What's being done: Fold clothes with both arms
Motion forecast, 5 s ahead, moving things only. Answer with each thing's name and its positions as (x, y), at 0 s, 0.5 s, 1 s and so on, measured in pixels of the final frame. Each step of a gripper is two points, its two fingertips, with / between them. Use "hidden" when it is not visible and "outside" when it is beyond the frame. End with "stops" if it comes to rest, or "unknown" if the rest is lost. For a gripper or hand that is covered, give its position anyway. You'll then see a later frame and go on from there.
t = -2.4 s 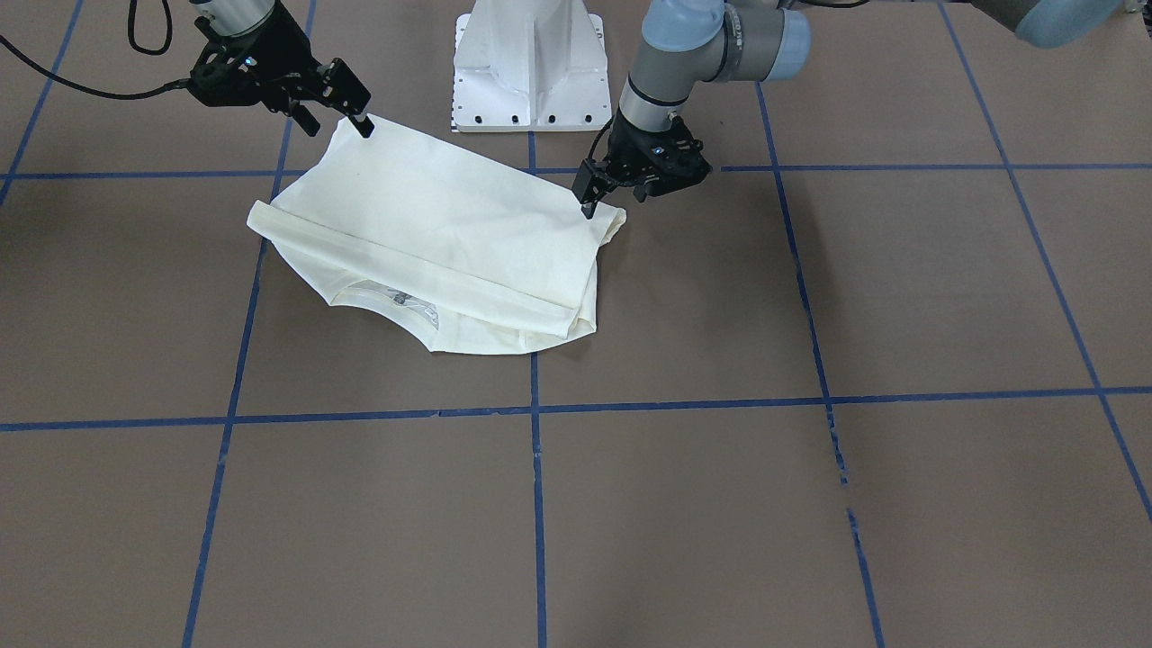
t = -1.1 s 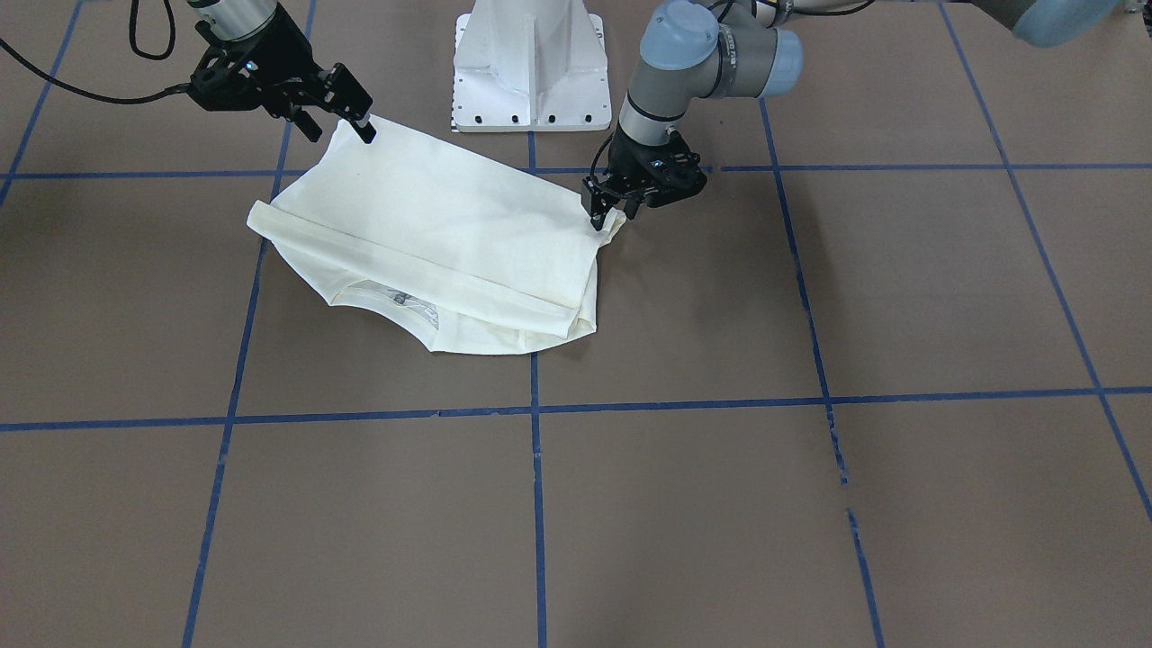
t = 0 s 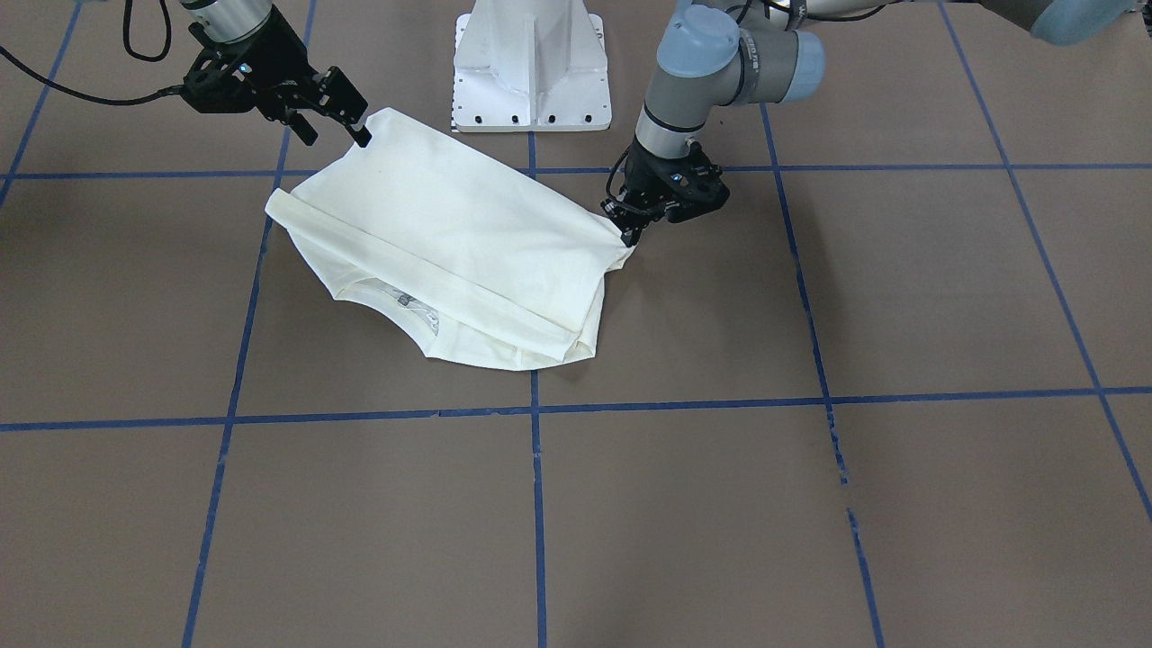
white T-shirt: (454, 248) (488, 289) (523, 330) (537, 349) (542, 359) stops
robot's left gripper: (628, 242)/(627, 242) (649, 317)/(648, 318) (671, 412)/(669, 412) (650, 485)/(648, 486) (708, 513)/(677, 524) (775, 423)/(710, 430) (776, 307)/(705, 303) (769, 286)/(699, 281) stops
robot's right gripper: (366, 145)/(316, 144) (361, 150)/(311, 148) (353, 160)/(304, 156) (352, 164)/(303, 160) (361, 175)/(311, 170) (423, 209)/(364, 203) (489, 216)/(427, 213) (497, 215)/(438, 219) (487, 215)/(430, 220) (492, 222)/(436, 227) (484, 228)/(428, 232)

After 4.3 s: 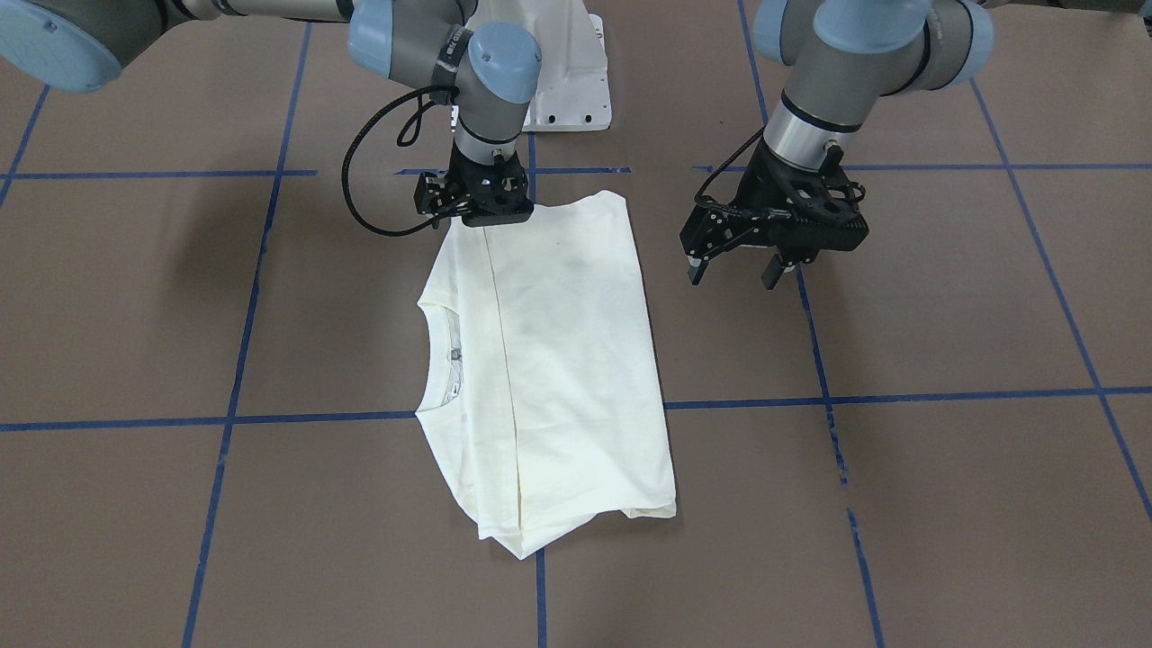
robot's left gripper: (763, 286)/(694, 281) (761, 287)/(693, 282) (761, 288)/(693, 283) (754, 286)/(686, 280) (739, 279)/(673, 274) (733, 276)/(668, 271) (736, 278)/(671, 273) (737, 279)/(672, 275) (737, 280)/(672, 276) stops
robot's right gripper: (493, 220)/(436, 225) (488, 225)/(432, 229) (479, 234)/(421, 237) (465, 241)/(407, 243) (431, 252)/(372, 252) (413, 253)/(350, 255) (471, 269)/(409, 277) (490, 285)/(430, 293) (488, 283)/(429, 290) (481, 285)/(422, 292) (470, 293)/(410, 298)

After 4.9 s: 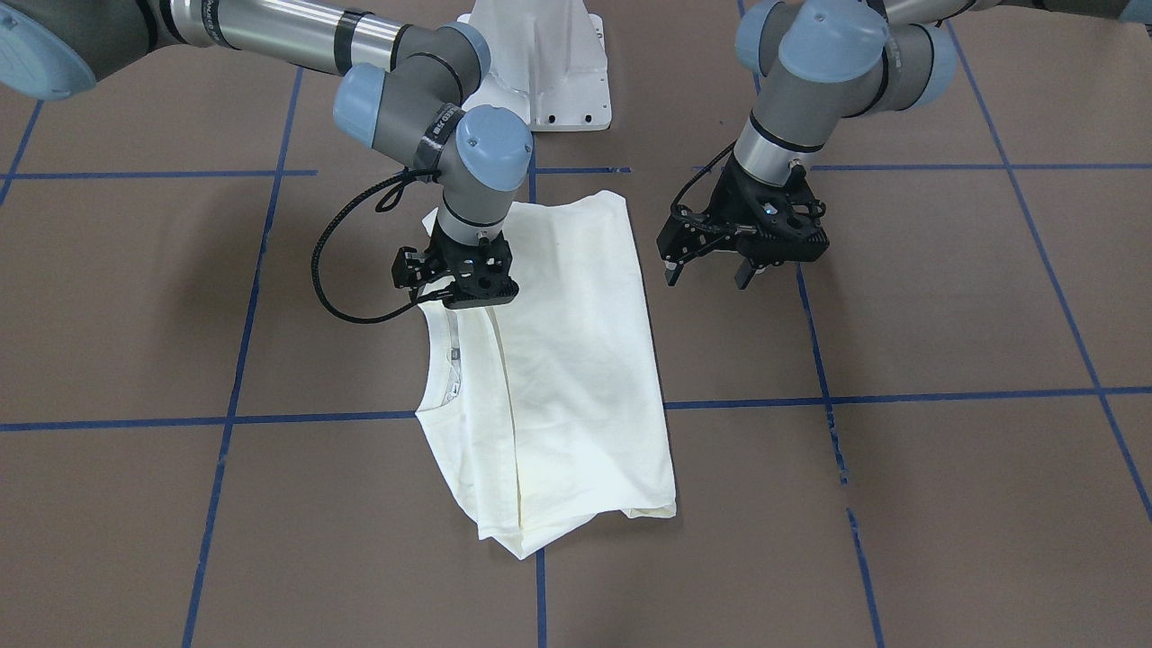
robot's right gripper: (474, 290)/(415, 296) (455, 301)/(394, 306) (444, 310)/(381, 313) (478, 319)/(415, 326) (493, 337)/(430, 345) (504, 339)/(441, 350) (486, 349)/(463, 353) (488, 349)/(464, 354) (492, 353)/(471, 358) (489, 353)/(477, 356) (473, 358)/(473, 358)

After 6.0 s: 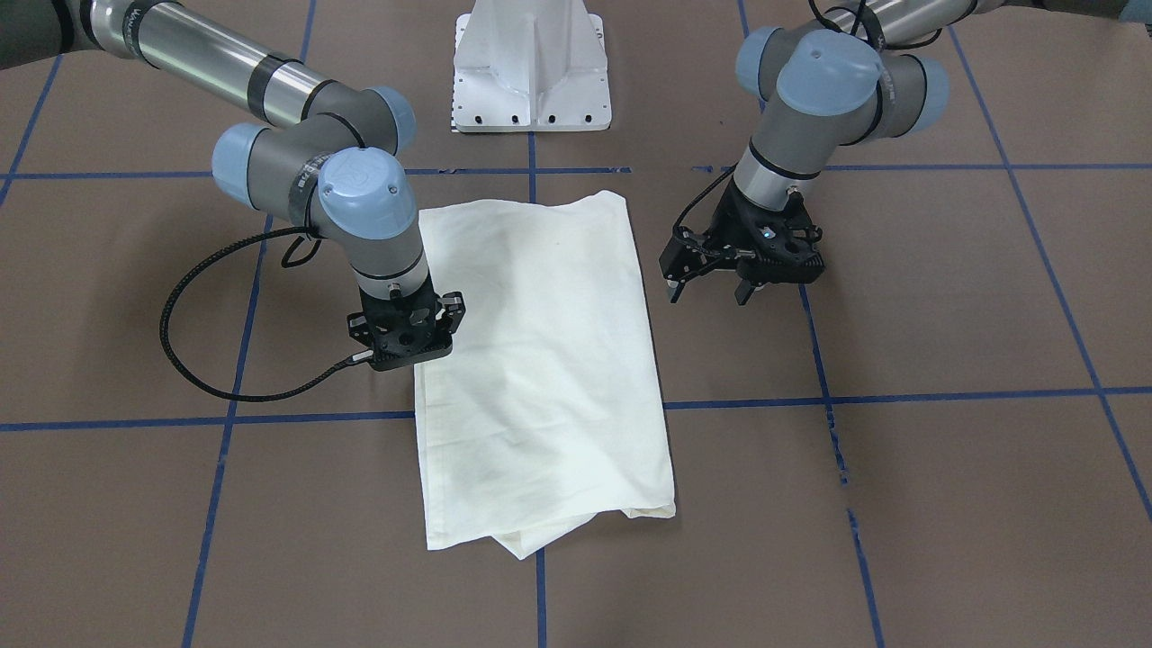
robot's left gripper: (735, 302)/(672, 298) (706, 283)/(647, 282) (633, 222)/(585, 232) (637, 210)/(594, 229) (643, 208)/(602, 227) (633, 199)/(595, 216) (622, 204)/(599, 214) (611, 205)/(609, 206) (604, 185)/(602, 185) stops
robot's right gripper: (434, 347)/(404, 354) (461, 330)/(395, 347) (454, 279)/(386, 294) (456, 258)/(388, 270) (456, 258)/(389, 270) (455, 259)/(389, 271) (455, 260)/(389, 271) (458, 257)/(392, 269) (482, 240)/(419, 243) (482, 222)/(430, 208) (473, 204)/(424, 188)

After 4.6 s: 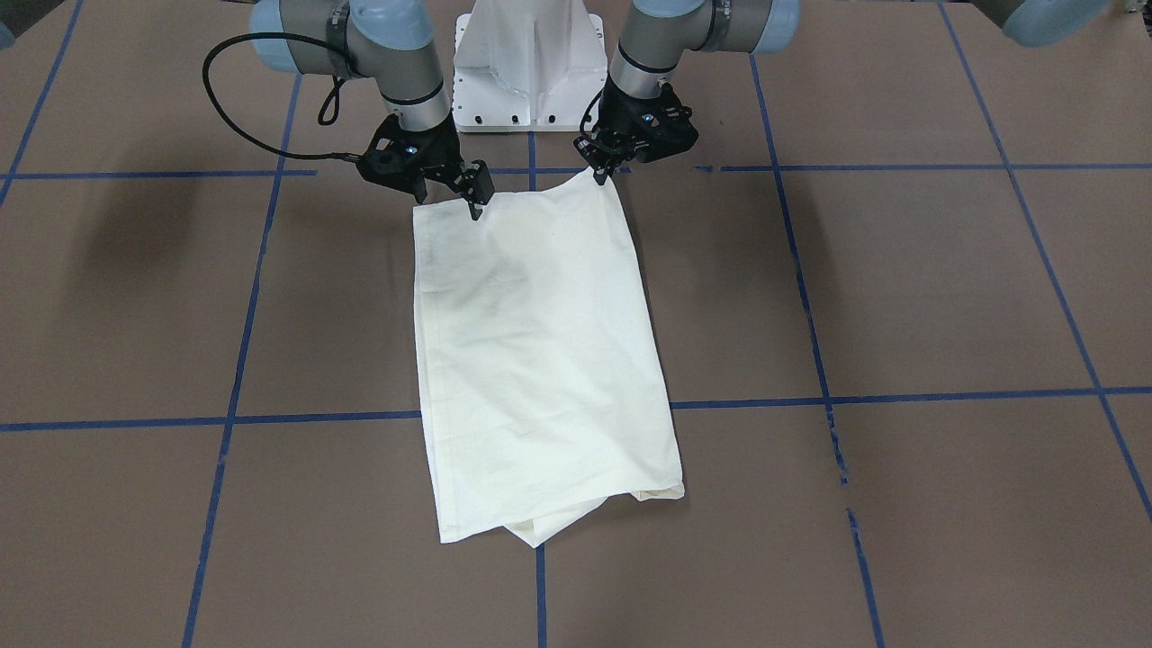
white T-shirt: (540, 355) (540, 355) (540, 355) (540, 355) (540, 355) (540, 355) (540, 355) (541, 348) (543, 334) (545, 319) (548, 322)
robot's left gripper: (601, 181)/(600, 182) (600, 181)/(598, 182) (600, 181)/(598, 181) (599, 181)/(598, 181) (599, 180)/(597, 181) (600, 181)/(598, 182) (600, 182)/(599, 183) (600, 183)/(599, 183) (600, 182)/(599, 183) (606, 161)/(604, 161) (606, 106)/(605, 106)
robot's right gripper: (477, 218)/(425, 203) (476, 202)/(427, 186) (487, 204)/(438, 189) (491, 218)/(442, 203) (486, 222)/(437, 205) (484, 221)/(435, 204) (481, 221)/(441, 207) (469, 215)/(458, 212) (474, 211)/(472, 210) (483, 177)/(481, 177) (483, 125)/(481, 125)

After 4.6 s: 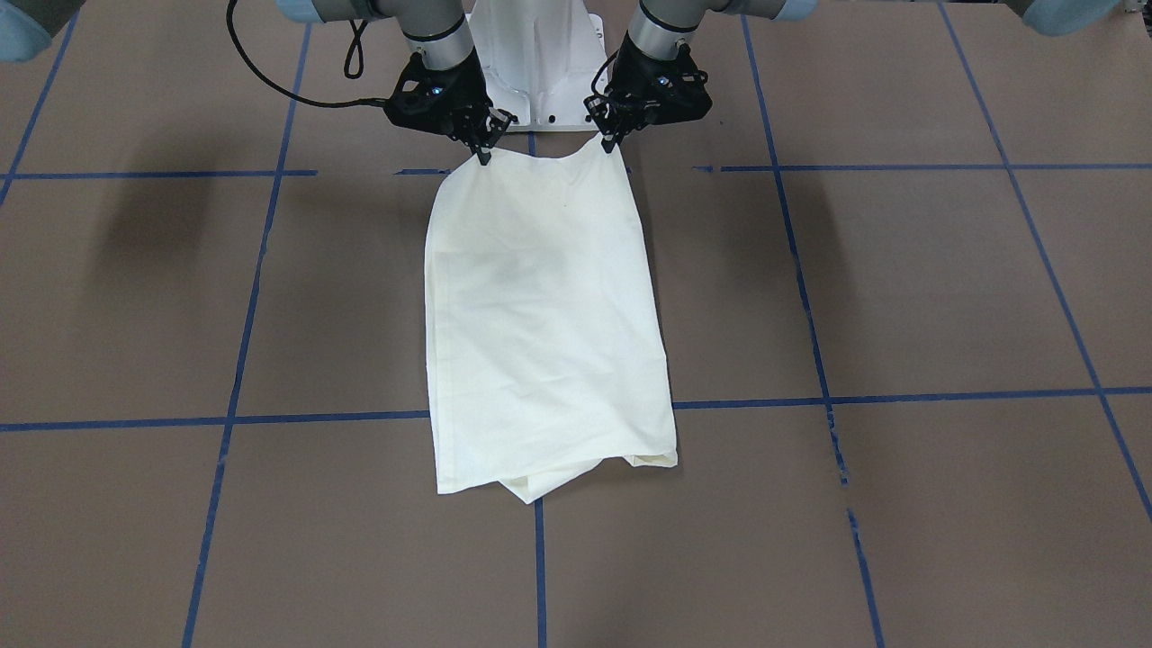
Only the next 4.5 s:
white T-shirt: (545, 317) (549, 323) (552, 329) (554, 336) (552, 348) (550, 360) stops
robot's left gripper: (608, 152)/(606, 152) (603, 103)/(602, 103) (609, 139)/(607, 139) (643, 268)/(641, 269) (649, 352)/(647, 353) (656, 372)/(650, 373) (698, 394)/(650, 398) (665, 360)/(615, 351) (644, 340)/(597, 326) (624, 320)/(583, 302)
robot's right gripper: (484, 166)/(483, 165) (485, 126)/(483, 126) (489, 192)/(487, 192) (503, 308)/(501, 308) (500, 399)/(498, 398) (508, 420)/(481, 405) (476, 444)/(418, 416) (397, 442)/(331, 416) (365, 435)/(296, 409) (355, 432)/(285, 406)

